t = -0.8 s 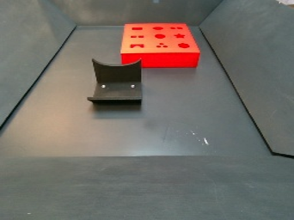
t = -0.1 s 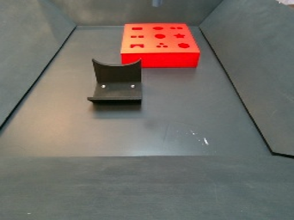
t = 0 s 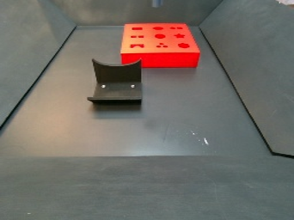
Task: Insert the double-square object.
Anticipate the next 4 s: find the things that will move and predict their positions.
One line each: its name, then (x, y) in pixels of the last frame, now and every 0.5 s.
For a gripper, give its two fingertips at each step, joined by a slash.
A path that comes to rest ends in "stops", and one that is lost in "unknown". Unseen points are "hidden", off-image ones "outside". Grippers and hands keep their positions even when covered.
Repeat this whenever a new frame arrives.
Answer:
blue-gray double-square peg: (158, 3) (159, 4) (161, 6) (153, 7) (145, 8) (142, 10) (140, 12) (137, 14) (135, 21)
robot gripper: outside outside outside outside outside outside outside (135, 0)/(136, 0) (134, 11)/(134, 9)

